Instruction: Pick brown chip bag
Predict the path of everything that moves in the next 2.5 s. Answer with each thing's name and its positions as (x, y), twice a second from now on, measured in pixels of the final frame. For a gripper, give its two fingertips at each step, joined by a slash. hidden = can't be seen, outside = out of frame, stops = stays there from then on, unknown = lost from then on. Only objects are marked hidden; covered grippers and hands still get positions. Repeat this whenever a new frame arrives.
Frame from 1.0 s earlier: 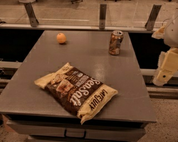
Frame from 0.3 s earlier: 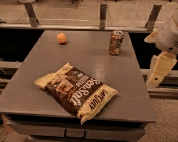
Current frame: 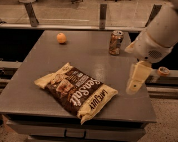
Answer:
brown chip bag: (76, 91) (76, 91) (76, 91) (74, 90) (74, 80) (76, 67)
robot gripper: (130, 93)/(125, 50) (107, 104)/(104, 65) (92, 114)/(91, 78) (86, 105)/(88, 82) (84, 89)/(86, 74) (82, 69)/(85, 61)

